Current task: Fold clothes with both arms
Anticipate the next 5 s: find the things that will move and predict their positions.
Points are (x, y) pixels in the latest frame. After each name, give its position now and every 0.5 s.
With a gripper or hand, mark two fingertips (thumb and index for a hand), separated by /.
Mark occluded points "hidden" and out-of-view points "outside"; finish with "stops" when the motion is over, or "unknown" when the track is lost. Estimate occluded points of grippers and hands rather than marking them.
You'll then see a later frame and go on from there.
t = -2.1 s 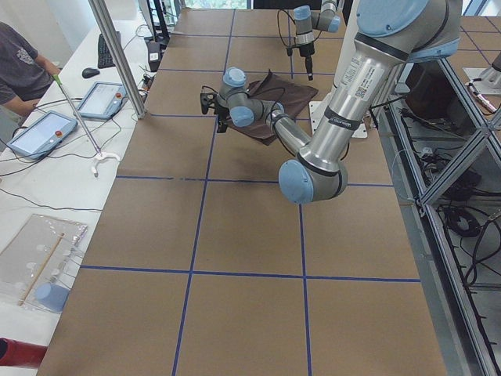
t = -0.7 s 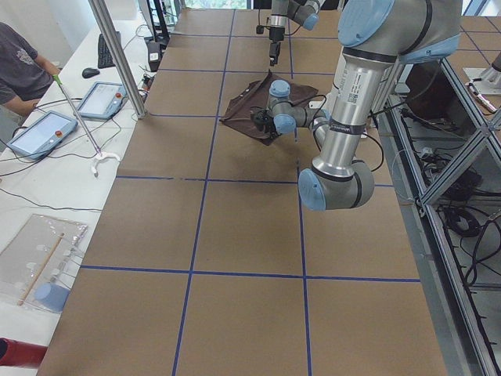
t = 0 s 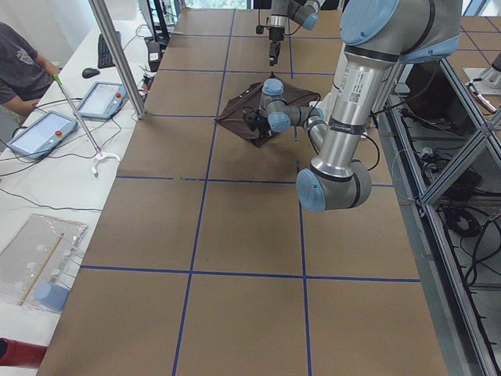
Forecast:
dark brown cloth: (265, 109) (254, 112) (242, 115) (233, 117) stops
robot's left gripper: (258, 139)/(258, 139) (227, 135)/(227, 135) (200, 129)/(200, 129) (189, 132)/(188, 128) (180, 136)/(178, 121) (190, 136)/(188, 119) (198, 133)/(196, 115) stops
robot's right gripper: (272, 67)/(275, 65) (271, 68)/(275, 66) (270, 69)/(274, 66) (270, 70)/(273, 67) (269, 72)/(272, 69) (268, 83)/(271, 78) (270, 99)/(271, 89) (271, 101)/(271, 90) (271, 99)/(270, 88) (269, 96)/(269, 85) (267, 94)/(267, 82)

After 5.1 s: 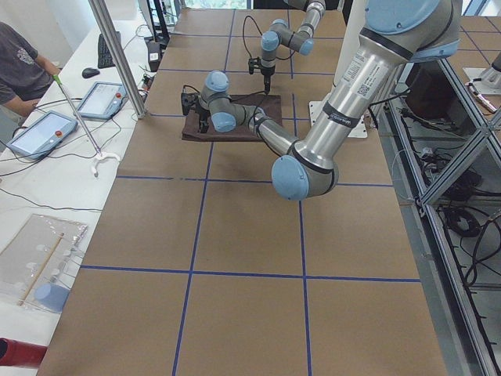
robot's left gripper: (200, 132)/(198, 114) (225, 138)/(219, 121) (272, 140)/(263, 126) (280, 139)/(270, 126) (282, 140)/(273, 127) (282, 141)/(273, 129) (284, 141)/(275, 129) (285, 138)/(280, 131) stops
robot's right gripper: (267, 93)/(267, 82) (266, 88)/(265, 78) (263, 82)/(263, 73) (261, 80)/(261, 72) stops

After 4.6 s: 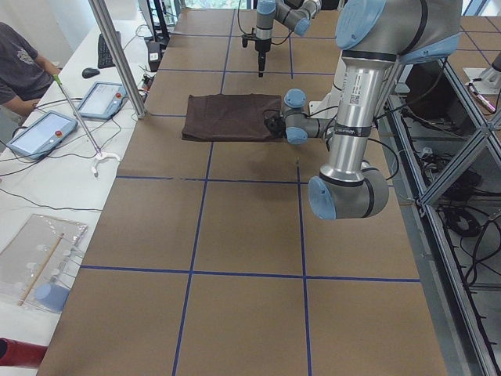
robot's right gripper: (261, 77)/(261, 69) (261, 77)/(261, 69) (264, 80)/(266, 72) (274, 93)/(280, 85) (274, 100)/(281, 92) (273, 103)/(281, 94) stops

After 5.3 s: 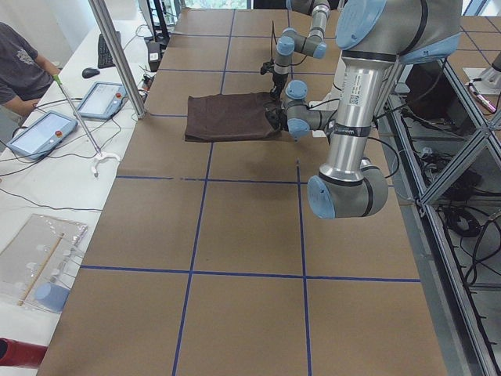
dark brown cloth: (234, 117) (235, 117) (236, 117) (242, 118) (247, 120) (248, 121) (238, 122) (236, 121) stops
person's hand: (57, 72)/(59, 76) (43, 74)/(47, 77) (34, 75)/(38, 78) outside outside outside outside outside outside outside outside
robot's left gripper: (282, 129)/(282, 128) (282, 129)/(282, 128) (283, 127)/(283, 127) (297, 118)/(296, 118) (305, 110)/(305, 110) (277, 111)/(277, 111) (247, 119)/(246, 119) (238, 123)/(237, 123) (203, 137)/(199, 128) (194, 144)/(188, 128) (182, 161)/(182, 143)
robot's right gripper: (275, 103)/(278, 98) (276, 101)/(277, 101) (275, 100)/(276, 100) (286, 95)/(287, 94) (291, 93)/(292, 92) (263, 91)/(264, 91) (234, 95)/(235, 95) (226, 99)/(226, 99) (207, 98)/(211, 95) (196, 89)/(206, 83) (202, 65)/(207, 57)

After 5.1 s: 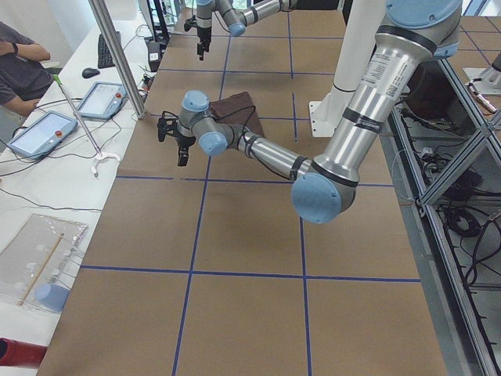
person's hand: outside outside outside outside (47, 77)/(52, 80) (55, 73)/(58, 77) stops
robot's left gripper: (180, 166)/(181, 148) (165, 226)/(179, 206) (192, 271)/(210, 249) (199, 283)/(214, 258) (220, 276)/(230, 249) (223, 274)/(232, 247) (222, 274)/(232, 247) (222, 274)/(231, 247) (223, 272)/(227, 244) (222, 270)/(226, 242) (219, 266)/(224, 239)
robot's right gripper: (203, 60)/(208, 52) (227, 22)/(227, 15) (246, 5)/outside (245, 2)/outside (246, 3)/outside (249, 5)/outside (245, 11)/(247, 5) stops

